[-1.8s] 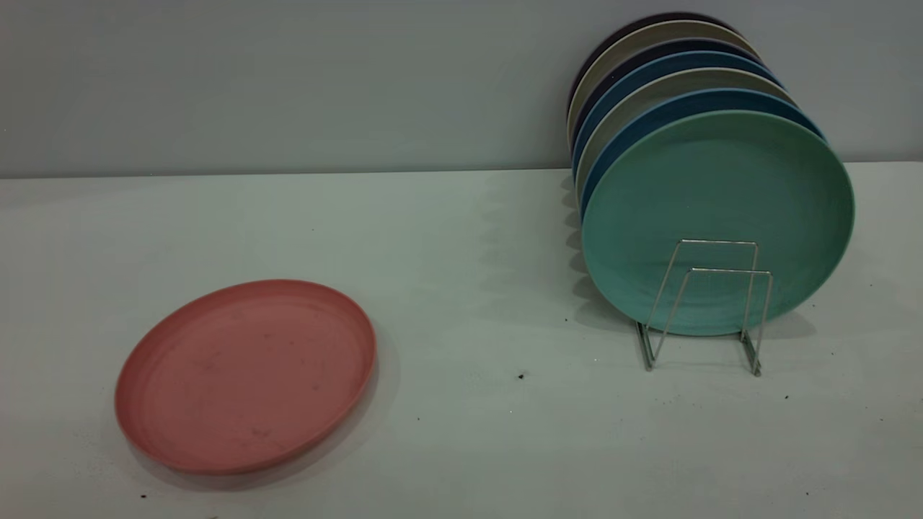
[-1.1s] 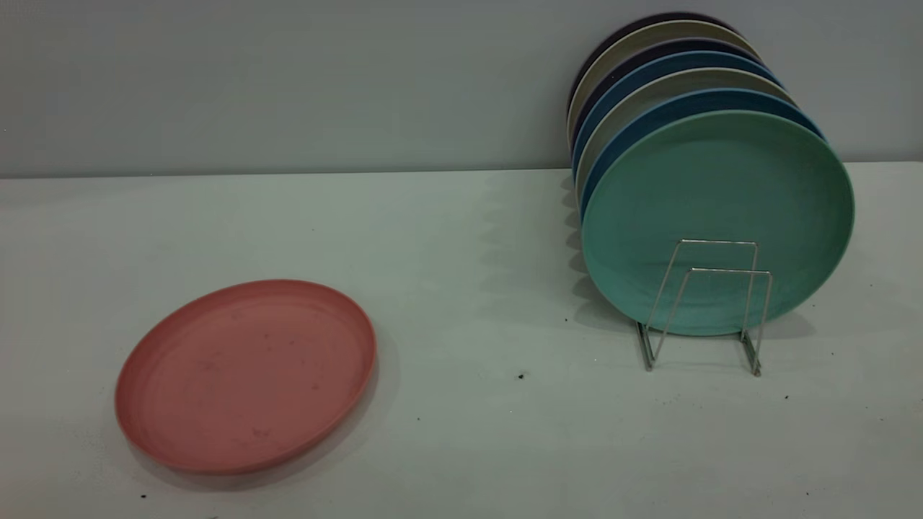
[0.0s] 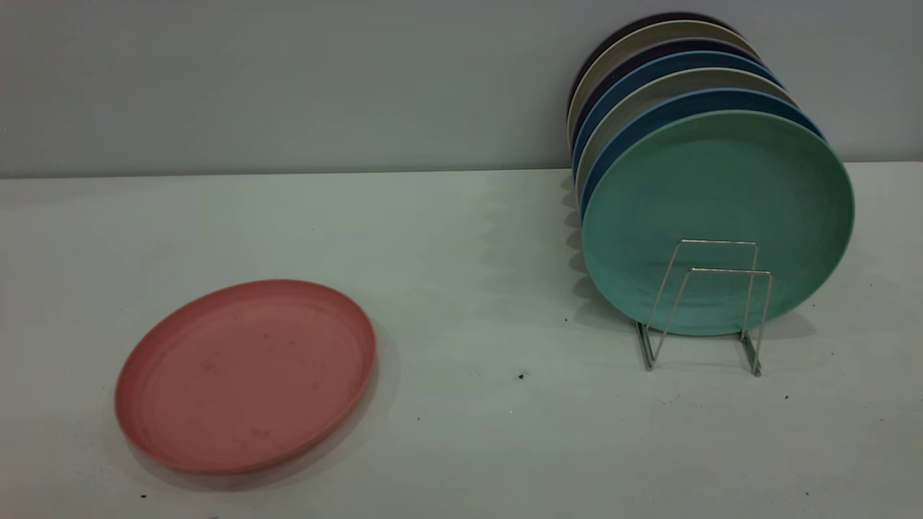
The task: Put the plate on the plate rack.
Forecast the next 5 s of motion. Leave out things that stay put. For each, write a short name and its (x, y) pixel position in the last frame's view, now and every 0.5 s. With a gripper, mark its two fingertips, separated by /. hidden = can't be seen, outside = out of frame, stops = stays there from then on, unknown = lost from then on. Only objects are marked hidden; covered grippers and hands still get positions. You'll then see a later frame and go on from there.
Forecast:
pink plate: (245, 376) (245, 376) (245, 376) (245, 376) (249, 378) (260, 382) (270, 387) (285, 374) (309, 330) (333, 290) (387, 262)
robot's left gripper: outside outside outside (33, 334)/(82, 318) (94, 386)/(136, 365) (103, 426)/(145, 405) (145, 412)/(173, 395) (159, 402)/(160, 401) (198, 322)/(200, 322) (229, 291)/(230, 290) (250, 240)/(251, 240)
robot's right gripper: outside outside outside outside outside outside outside outside (908, 257)/outside (809, 231)/(856, 254) (727, 215)/(766, 243)

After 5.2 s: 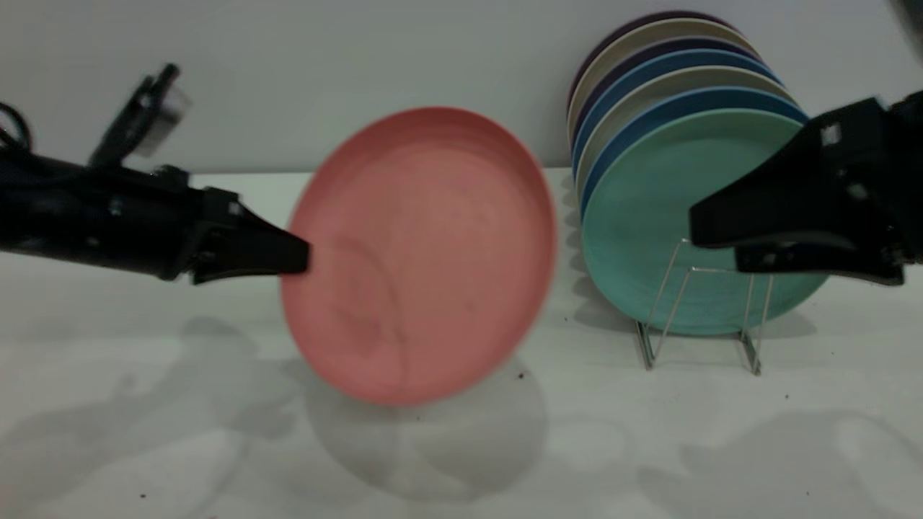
pink plate: (418, 255) (522, 273) (626, 290) (664, 290) (764, 306) (787, 256) (785, 184) (783, 137) (773, 188) (763, 239) (751, 244)
robot's left gripper: (301, 257)/(302, 257) (425, 270)/(426, 270) (504, 270)/(506, 270) (437, 228)/(444, 221) (251, 208)/(261, 186) (240, 209)/(251, 187) (239, 223)/(250, 202) stops
robot's right gripper: (699, 225)/(736, 251) (674, 253)/(711, 275) (681, 252)/(703, 265) (717, 293)/(727, 294) (801, 277)/(803, 262) (806, 115)/(805, 99) (757, 60)/(757, 45) (796, 88)/(795, 74) (761, 118)/(760, 105) (751, 139)/(750, 106) (718, 136)/(721, 106)

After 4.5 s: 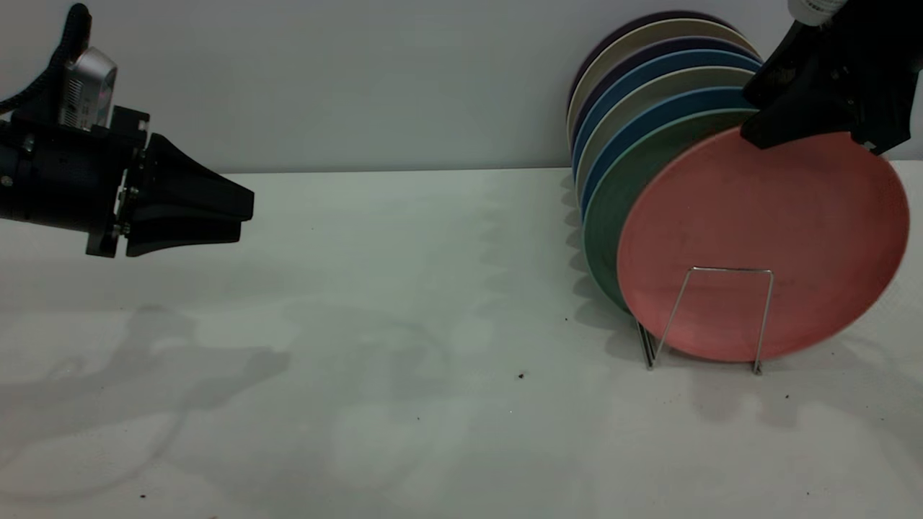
pink plate: (763, 241) (750, 244) (738, 248) stops
robot's left gripper: (239, 227)/(249, 206) (238, 227)/(249, 207) (133, 253)/(158, 238) outside outside outside outside outside outside outside outside
robot's right gripper: (750, 139)/(750, 105) (715, 134)/(719, 105) (749, 102)/(782, 120) outside outside outside outside outside outside outside outside

